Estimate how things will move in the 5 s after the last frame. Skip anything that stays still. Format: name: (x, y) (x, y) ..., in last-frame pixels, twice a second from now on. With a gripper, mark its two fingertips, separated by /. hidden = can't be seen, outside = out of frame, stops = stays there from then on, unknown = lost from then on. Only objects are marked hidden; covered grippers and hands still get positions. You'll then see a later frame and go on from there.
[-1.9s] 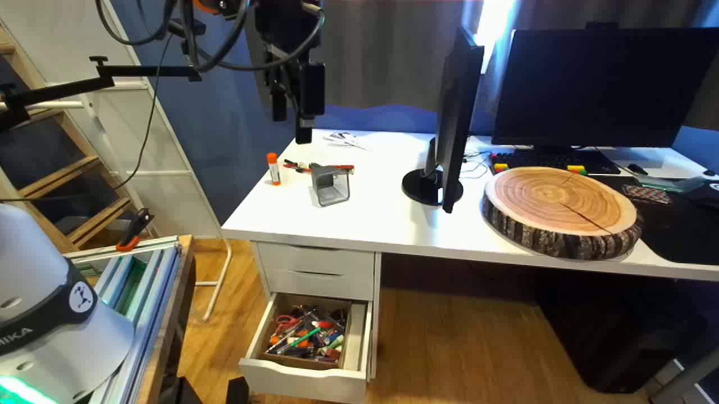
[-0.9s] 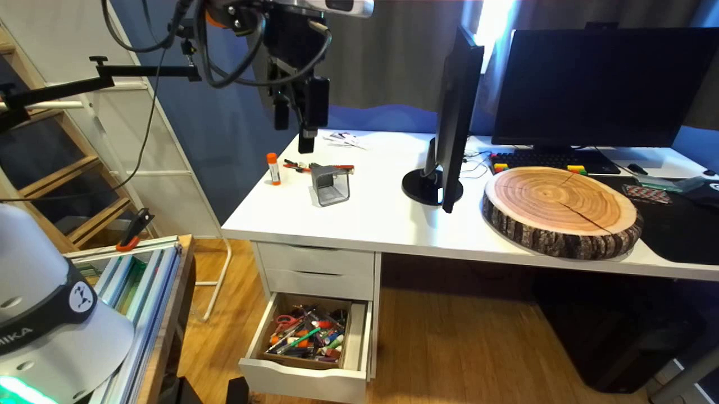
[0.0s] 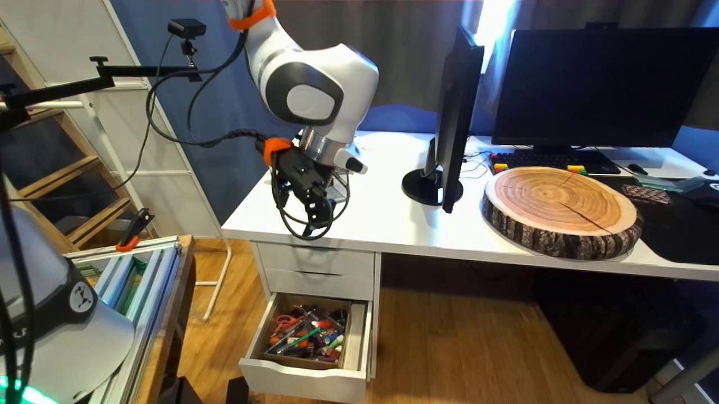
gripper: (307, 234)/(282, 209) (301, 263)/(278, 238) (304, 263)/(281, 238) (304, 263)/(281, 238) (291, 281)/(269, 256) (295, 307)/(271, 286) (310, 316)/(286, 297) (320, 320)/(296, 302) (319, 330)/(296, 312) (314, 337)/(292, 318) (308, 342)/(288, 322)

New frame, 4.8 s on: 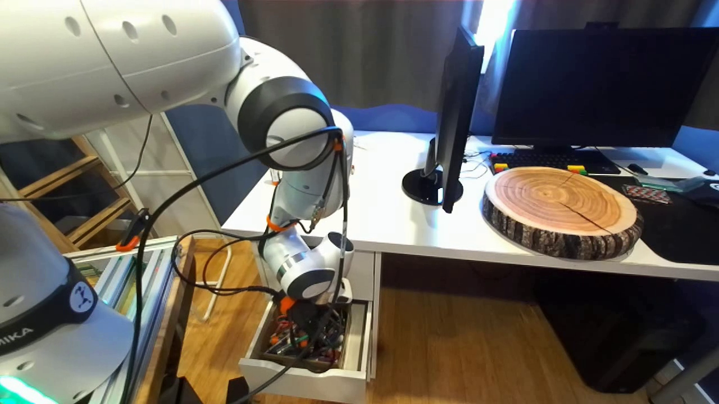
gripper: (311, 339)/(289, 319) (309, 344)/(290, 324) (309, 342)/(295, 327) (304, 340)/(301, 336) (304, 339)/(304, 338) (304, 341)/(304, 340) (306, 343)/(302, 338) (312, 345)/(297, 328) (315, 343)/(297, 322) (309, 338)/(301, 328) (304, 330)/(304, 330)

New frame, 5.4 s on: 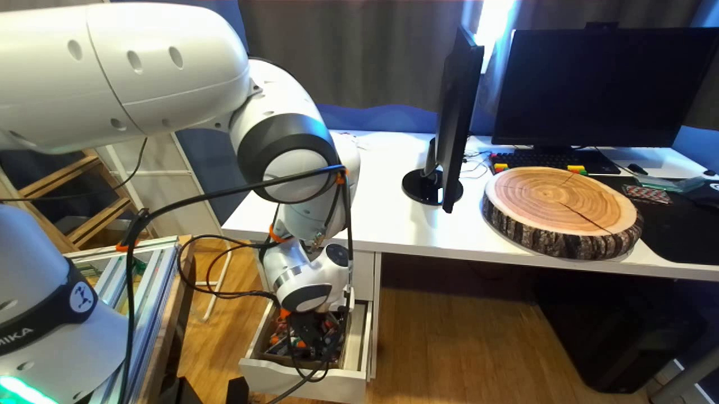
green pen: (300, 342) hidden hidden hidden hidden hidden hidden hidden hidden (315, 340) (315, 340)
gripper: (305, 331)/(304, 331) (311, 333)/(304, 325) (315, 334)/(300, 317) (313, 334)/(303, 323) (309, 330)/(307, 328) (311, 334)/(309, 332) (312, 336)/(310, 333) (311, 332)/(309, 329) (311, 323)/(309, 320) (308, 323)/(305, 320) (317, 328)/(305, 313)

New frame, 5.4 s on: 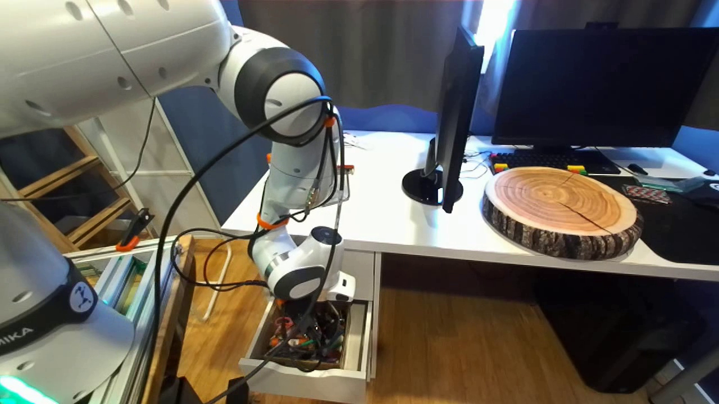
green pen: (315, 340) (315, 340) hidden hidden hidden hidden hidden (301, 327) (298, 316) (304, 316) (315, 296)
gripper: (324, 337)/(306, 315) (326, 341)/(312, 324) (324, 343)/(317, 333) (324, 347)/(314, 332) (320, 341)/(318, 338) (319, 342)/(318, 339) (323, 333)/(321, 330) (324, 318)/(321, 315) (321, 301)/(319, 299) (323, 302)/(321, 300) (336, 285)/(333, 283)

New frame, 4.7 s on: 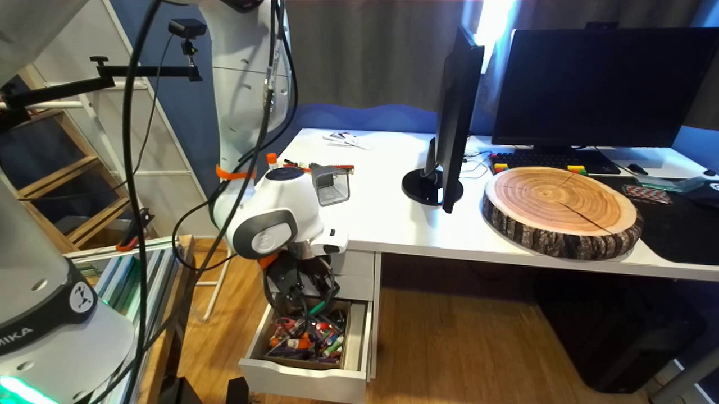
green pen: (306, 315) (320, 286) (324, 258) (324, 230) (319, 209) (339, 217) (357, 223) stops
gripper: (328, 300)/(326, 298) (337, 275)/(334, 273) (339, 251)/(336, 250) (334, 222)/(331, 221) (329, 194)/(326, 193) (352, 200)/(349, 199) (371, 213)/(368, 212) (372, 209)/(365, 206) (359, 204)/(340, 195) (345, 202)/(321, 187) (337, 187)/(311, 170)

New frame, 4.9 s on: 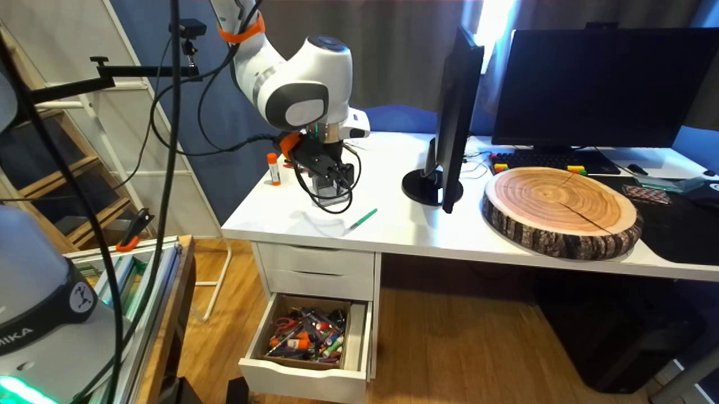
grey mesh pen holder: (329, 185) (329, 185) (329, 185) (329, 185) (330, 185) (331, 180) (326, 171) (318, 162) (319, 170) (320, 177) (321, 184)
gripper: (339, 193)/(314, 176) (328, 181)/(302, 163) (327, 183)/(304, 162) (334, 181)/(312, 161) (332, 181)/(320, 168) (326, 171)/(324, 169) (316, 165)/(315, 164) (303, 158)/(301, 157) (312, 170)/(310, 170) (311, 175)/(309, 175) (309, 179)/(306, 179)

